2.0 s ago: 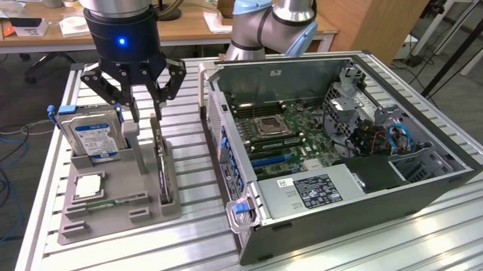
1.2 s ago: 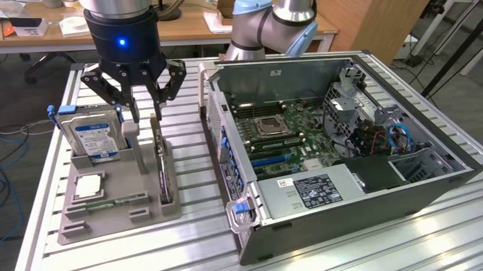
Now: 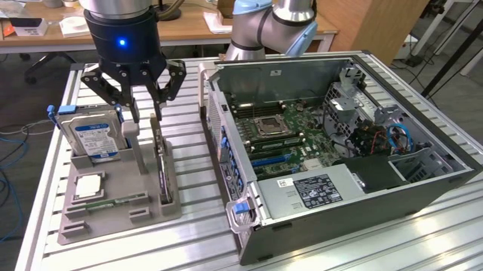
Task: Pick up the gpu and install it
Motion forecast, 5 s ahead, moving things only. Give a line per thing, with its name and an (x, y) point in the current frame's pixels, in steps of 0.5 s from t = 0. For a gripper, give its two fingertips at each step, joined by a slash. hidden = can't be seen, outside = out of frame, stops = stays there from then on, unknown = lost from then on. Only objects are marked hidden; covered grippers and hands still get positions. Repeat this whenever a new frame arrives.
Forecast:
gripper: (159, 119)/(139, 121) (159, 119)/(139, 121) (159, 121)/(139, 122) (160, 122)/(140, 124) (160, 124)/(140, 126) (160, 125)/(140, 127) (160, 127)/(141, 129) (161, 128)/(141, 130) (161, 130)/(142, 132) stops

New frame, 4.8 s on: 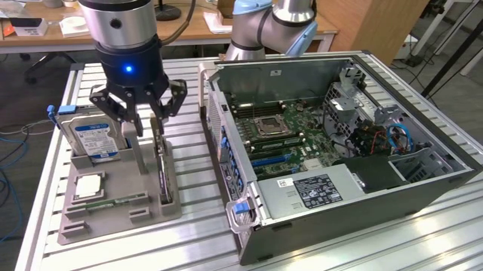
gripper: (161, 132)/(142, 134) (162, 134)/(143, 136) (162, 135)/(143, 137) (162, 136)/(143, 138) (162, 138)/(143, 140) (163, 139)/(144, 141) (163, 140)/(144, 142) (163, 142)/(144, 144) (163, 144)/(145, 146) (164, 145)/(145, 148) (165, 147)/(146, 149)

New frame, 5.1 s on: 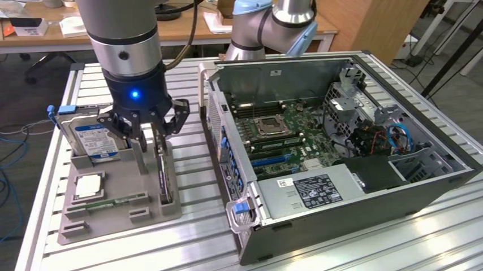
gripper: (165, 148)/(146, 150) (165, 149)/(147, 151) (165, 149)/(147, 151) (165, 149)/(147, 151) (166, 149)/(146, 151) (170, 148)/(141, 151) (170, 148)/(141, 151) (173, 147)/(137, 151) (174, 150)/(138, 154) stops

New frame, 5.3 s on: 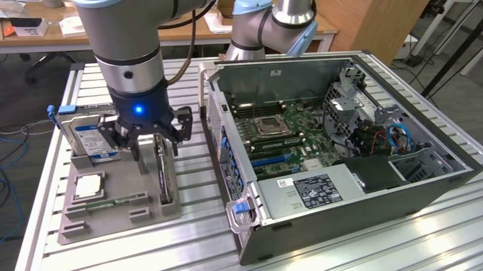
gripper: (175, 154)/(139, 158) (175, 155)/(140, 160) (175, 157)/(140, 161) (175, 158)/(141, 163) (175, 160)/(141, 164) (175, 160)/(141, 164) (176, 161)/(141, 165) (176, 163)/(142, 167) (176, 164)/(143, 169) stops

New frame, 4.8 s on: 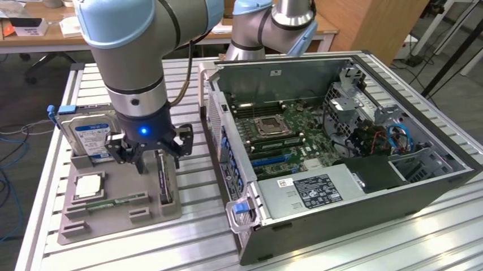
gripper: (176, 167)/(143, 171) (176, 167)/(143, 171) (173, 168)/(148, 172) (170, 169)/(151, 172) (171, 169)/(151, 172) (170, 169)/(152, 172) (167, 170)/(155, 172) stops

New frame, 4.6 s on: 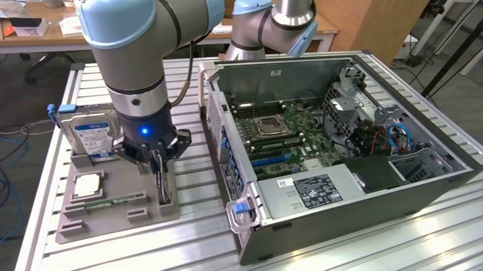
graphics card: (160, 163) (160, 163) (160, 163) (160, 163) (160, 162) (160, 161) (159, 160) (159, 158) (159, 156) stops
gripper: (165, 170)/(157, 171) (165, 170)/(157, 171) (165, 170)/(157, 171) (165, 170)/(157, 171) (165, 169)/(156, 170) (165, 168)/(156, 169) (165, 167)/(156, 168) (164, 165)/(155, 166) (164, 164)/(155, 165) stops

